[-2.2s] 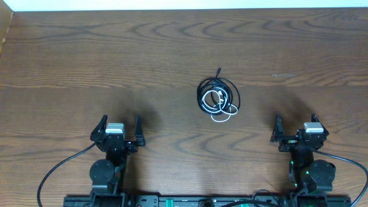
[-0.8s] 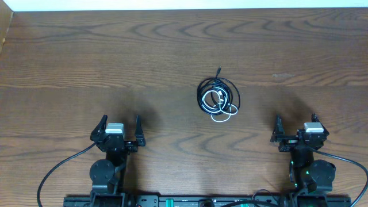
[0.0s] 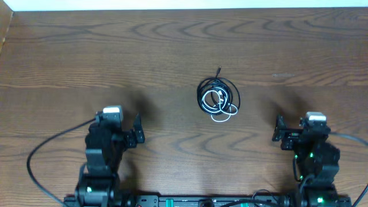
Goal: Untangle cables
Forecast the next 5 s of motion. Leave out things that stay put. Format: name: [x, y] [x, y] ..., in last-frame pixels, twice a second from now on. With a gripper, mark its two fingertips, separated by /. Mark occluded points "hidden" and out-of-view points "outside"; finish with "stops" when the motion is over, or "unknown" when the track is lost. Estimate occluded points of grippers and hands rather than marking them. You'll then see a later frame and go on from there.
black cable: [217, 94] [217, 94] [217, 94] [217, 94] [217, 94] [217, 94] [218, 93] [218, 89] [216, 88] [218, 91] [236, 88]
white cable: [219, 104] [219, 104] [219, 104] [219, 104] [219, 104] [219, 104] [220, 103] [219, 98] [219, 96] [221, 101] [236, 103]
robot's left gripper: [109, 117]/[139, 116] [122, 119]/[150, 119] [126, 91]/[154, 91] [167, 77]/[193, 83] [189, 87]/[212, 96] [195, 89]/[208, 93] [200, 96]/[203, 97] [204, 72]/[205, 73] [213, 80]/[213, 81] [215, 83]/[216, 83] [177, 92]/[194, 94]
robot's right gripper: [279, 114]/[310, 116] [275, 104]/[306, 105] [270, 99]/[300, 99] [270, 99]/[299, 99] [270, 99]/[299, 99] [270, 99]/[299, 99] [270, 99]/[299, 99] [262, 96]/[290, 95] [234, 91]/[254, 84] [226, 88]/[227, 88] [263, 93]/[263, 93]

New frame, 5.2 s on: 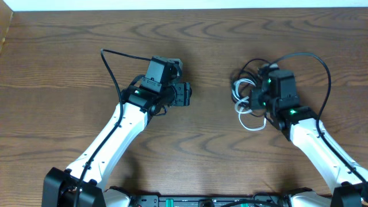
black cable: [247, 86] [239, 86] [232, 86] [225, 85] [224, 85] [223, 86] [206, 91] [185, 95] [187, 100] stops
white cable: [246, 102] [239, 99] [233, 97] [226, 94] [224, 94] [224, 93] [210, 95] [184, 97] [184, 101] [179, 102] [179, 101]
robot's left gripper: [173, 91]/[191, 92] [174, 90]/[197, 91] [194, 89]/[216, 89] [208, 77]/[219, 74] [211, 81]/[212, 80] [202, 73]/[203, 72] [149, 69]/[150, 69] [162, 78]/[163, 77] [155, 90]/[156, 90] [155, 92]/[156, 92] [155, 93]/[156, 93]
robot's right gripper: [251, 85]/[251, 85] [246, 79]/[246, 79] [241, 79]/[241, 79] [234, 77]/[234, 77] [233, 76]/[233, 76] [240, 85]/[240, 85] [273, 84]/[275, 85] [226, 77]/[242, 75] [198, 89]/[210, 82] [185, 97]/[197, 88] [187, 91]/[189, 89]

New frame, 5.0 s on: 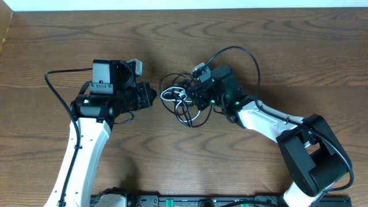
black cable: [185, 98] [198, 98] [212, 97] [220, 96] [223, 95] [223, 96] [224, 95] [233, 90] [229, 95] [234, 102] [234, 104]
white cable: [179, 101] [189, 98] [198, 94] [205, 91] [207, 89] [207, 88] [205, 86] [196, 78] [192, 78] [205, 85] [206, 91]
robot's left gripper: [155, 93]/[156, 93] [151, 94]/[152, 93] [159, 91]/[170, 88] [179, 99]/[193, 98] [178, 90]/[193, 90] [184, 88]/[196, 89] [185, 94]/[187, 94] [166, 72]/[167, 72] [177, 72]/[178, 72] [193, 80]/[193, 80] [195, 85]/[196, 85]
robot's right gripper: [187, 91]/[189, 89] [217, 83]/[217, 83] [208, 65]/[208, 65] [214, 59]/[214, 59] [215, 60]/[215, 60] [215, 60]/[215, 60] [225, 64]/[225, 64] [284, 64]/[287, 64] [223, 71]/[237, 62] [218, 69]/[234, 61] [211, 78]/[228, 66]

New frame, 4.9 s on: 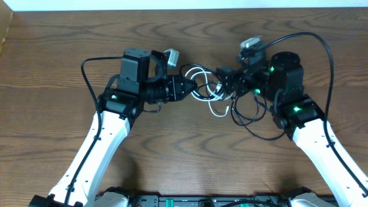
black cable: [234, 103] [234, 104] [236, 103] [239, 104] [236, 101] [228, 107] [231, 114] stops
white cable: [208, 89] [203, 91] [205, 88] [206, 92] [182, 86] [164, 91] [186, 108] [193, 100] [195, 94] [195, 94] [198, 95]
robot's left gripper: [196, 85]/[196, 85] [192, 82]/[193, 82] [197, 76]/[198, 76] [177, 91]/[178, 91] [151, 68]/[152, 68] [165, 78]/[166, 78] [198, 86]/[198, 86] [202, 79]/[203, 79] [205, 71]/[206, 71] stops
robot's right gripper: [216, 71]/[233, 61] [207, 87]/[218, 75] [213, 83]/[213, 83] [259, 69]/[259, 69] [299, 75]/[299, 75] [303, 66]/[304, 66] [241, 76]/[257, 70] [208, 100]/[220, 87] [206, 105]/[213, 96] [206, 99]/[209, 95] [213, 92]/[213, 92]

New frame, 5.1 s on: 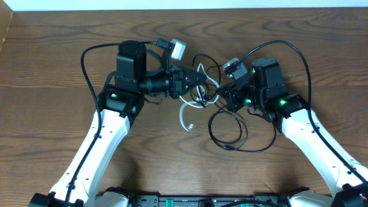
black cable: [231, 112] [232, 111] [237, 109] [237, 109] [237, 109] [237, 109] [237, 109] [237, 108] stops
white cable: [199, 95] [228, 96] [260, 80] [258, 90] [259, 93] [260, 94] [261, 93] [265, 91] [269, 82] [266, 80] [263, 81]
robot's left gripper: [204, 78]/[205, 79] [167, 86]/[172, 86] [167, 88]/[179, 89] [195, 103]/[213, 106] [199, 92]/[219, 100] [213, 92]/[231, 100] [228, 101]/[234, 103] [199, 82]/[200, 82] [156, 68]/[157, 68] [199, 88]/[216, 93] [209, 82]/[225, 89]
robot's right gripper: [220, 89]/[220, 89] [291, 63]/[291, 63] [291, 55]/[291, 55] [297, 71]/[297, 71] [295, 76]/[295, 76] [295, 78]/[295, 78] [295, 78]/[295, 78] [313, 81]/[313, 81] [325, 71]/[325, 71] [296, 60]/[296, 60] [296, 65]/[296, 65]

